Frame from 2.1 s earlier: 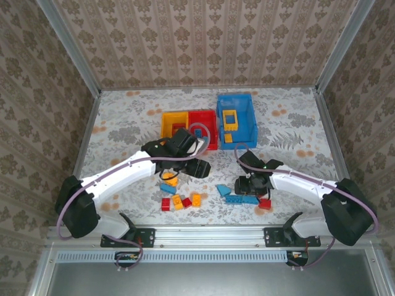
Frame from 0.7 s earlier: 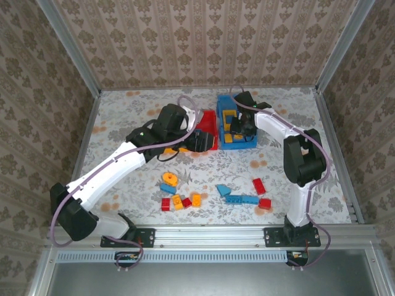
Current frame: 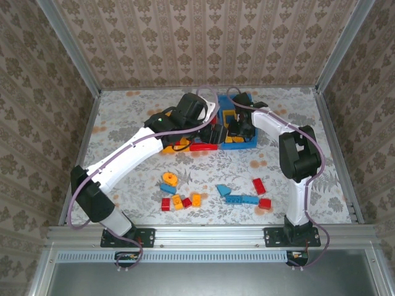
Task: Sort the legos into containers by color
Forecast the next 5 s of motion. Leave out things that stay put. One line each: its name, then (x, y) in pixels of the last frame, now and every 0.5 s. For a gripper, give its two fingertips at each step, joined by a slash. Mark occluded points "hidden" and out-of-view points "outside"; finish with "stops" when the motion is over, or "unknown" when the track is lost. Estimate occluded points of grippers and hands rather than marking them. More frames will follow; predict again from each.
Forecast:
red rectangular brick: (165, 204) (165, 204) hidden hidden hidden (165, 203) (167, 185) (173, 144) (176, 139) (181, 137) (182, 138)
robot's left gripper: (209, 130)/(224, 134) (169, 159)/(185, 160) (158, 203)/(172, 204) (160, 207)/(172, 207) (158, 207)/(170, 207) (162, 203)/(169, 203) (161, 190)/(167, 189) (170, 144)/(176, 143) (175, 140)/(181, 139) (171, 139)/(182, 137) (159, 149)/(172, 146)
robot's right gripper: (232, 135)/(242, 136) (221, 135)/(233, 133) (196, 187)/(203, 173) (196, 188)/(202, 174) (196, 188)/(202, 174) (196, 188)/(202, 174) (195, 181)/(203, 168) (199, 143)/(211, 133) (201, 142)/(214, 134) (204, 146)/(217, 138) (192, 183)/(200, 169)

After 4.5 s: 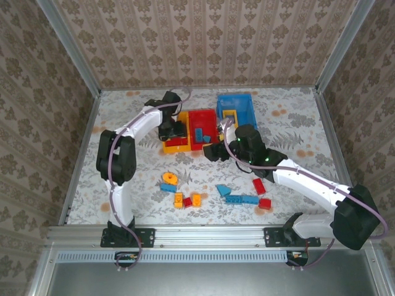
round yellow ring piece: (170, 179) (170, 179) (170, 179) (171, 179) hidden hidden (211, 132) hidden hidden hidden hidden
robot's left gripper: (171, 139)/(182, 137) (159, 149)/(171, 146) (133, 166)/(146, 161) (129, 171)/(142, 166) (133, 170)/(146, 166) (145, 168)/(158, 163) (180, 148)/(193, 148) (202, 134)/(214, 135) (203, 135)/(215, 136) (202, 136)/(214, 137) (170, 151)/(183, 148)
robot's right gripper: (204, 146)/(217, 138) (191, 184)/(199, 170) (169, 183)/(178, 170) (163, 181)/(172, 170) (175, 176)/(182, 170) (183, 170)/(189, 165) (228, 128)/(237, 126) (236, 125)/(244, 123) (235, 129)/(243, 127) (233, 127)/(246, 125) (226, 128)/(240, 125)

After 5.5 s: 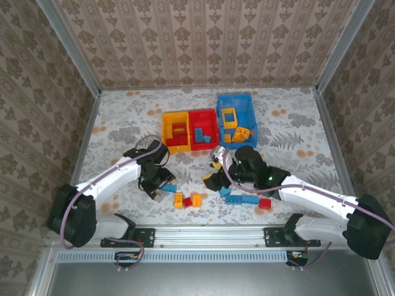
blue rectangular brick: (168, 188) (169, 187) (191, 133) (206, 125) (207, 131) stops
yellow rectangular brick: (196, 200) (196, 200) (196, 200) (196, 200) (196, 200) (196, 200) (196, 200) (196, 200) (202, 190) (217, 164) (229, 126)
robot's left gripper: (158, 194)/(170, 183) (169, 190)/(173, 185) (190, 133)/(193, 131) (205, 125)/(209, 124) (203, 131)/(210, 129) (190, 128)/(200, 125) (155, 167)/(167, 162) (147, 175)/(159, 170) (149, 175)/(161, 170) (162, 167)/(174, 162) (194, 133)/(205, 130)
robot's right gripper: (202, 178)/(210, 166) (203, 182)/(211, 169) (218, 155)/(229, 147) (223, 143)/(236, 137) (223, 144)/(236, 140) (208, 178)/(216, 165) (206, 214)/(209, 193) (200, 211)/(203, 191) (194, 204)/(195, 194) (202, 184)/(205, 175) (227, 126)/(235, 122)

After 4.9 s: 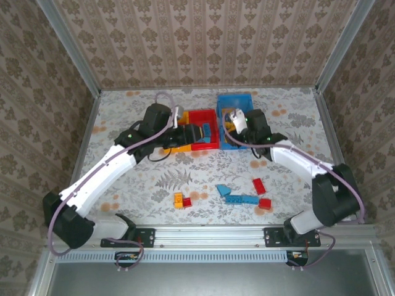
robot's left gripper: (189, 137)/(200, 134) (201, 125)/(212, 123) (201, 126)/(212, 123) (199, 128)/(210, 125) (196, 130)/(207, 127) (199, 147)/(211, 148) (197, 182)/(209, 188) (184, 194)/(196, 208) (184, 195)/(192, 209) (185, 199)/(190, 209) (190, 180)/(195, 186)
robot's right gripper: (227, 135)/(234, 130) (231, 113)/(240, 113) (236, 124)/(244, 126) (235, 118)/(246, 124) (230, 115)/(241, 121) (239, 134)/(253, 136) (230, 169)/(243, 162) (225, 186)/(236, 175) (225, 187)/(236, 177) (226, 185)/(237, 176) (227, 182)/(238, 173)

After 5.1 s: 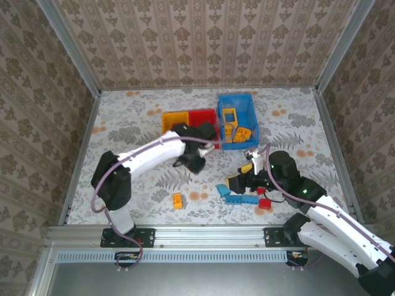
blue sloped brick: (223, 190) (223, 190) (223, 190) hidden hidden hidden hidden hidden hidden (199, 125) (199, 125)
robot's left gripper: (190, 166)/(195, 170) (171, 128)/(177, 131) (167, 130)/(177, 136) (169, 128)/(183, 134) (175, 163)/(189, 166) (173, 174)/(186, 177) (176, 169)/(189, 172) (176, 145)/(191, 147) (180, 134)/(195, 137) (176, 135)/(191, 138) (142, 161)/(158, 158)
robot's right gripper: (226, 179)/(238, 170) (211, 151)/(225, 144) (210, 148)/(224, 141) (216, 165)/(230, 156) (221, 194)/(236, 186) (220, 194)/(231, 190) (216, 180)/(224, 177) (200, 128)/(208, 127) (193, 120)/(203, 120) (194, 120)/(205, 120) (177, 176)/(190, 165)

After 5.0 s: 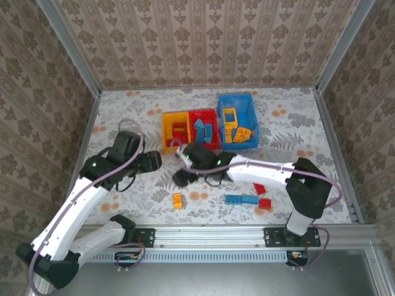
yellow stepped brick: (178, 200) (178, 200) hidden hidden hidden hidden hidden (242, 118) stops
robot's left gripper: (141, 162)/(157, 159) (134, 177)/(150, 175) (133, 181)/(149, 179) (133, 181)/(149, 179) (156, 155)/(171, 154) (192, 125)/(206, 126) (202, 123)/(215, 124) (204, 125)/(217, 127) (227, 156)/(240, 162) (247, 170)/(263, 173) (244, 181)/(262, 179)
robot's right gripper: (176, 177)/(190, 167) (168, 204)/(183, 191) (173, 203)/(185, 195) (177, 200)/(183, 196) (202, 152)/(209, 150) (231, 116)/(237, 116) (233, 112)/(243, 114) (229, 110)/(241, 112) (259, 126)/(274, 130) (270, 141)/(289, 143) (265, 152)/(283, 150)

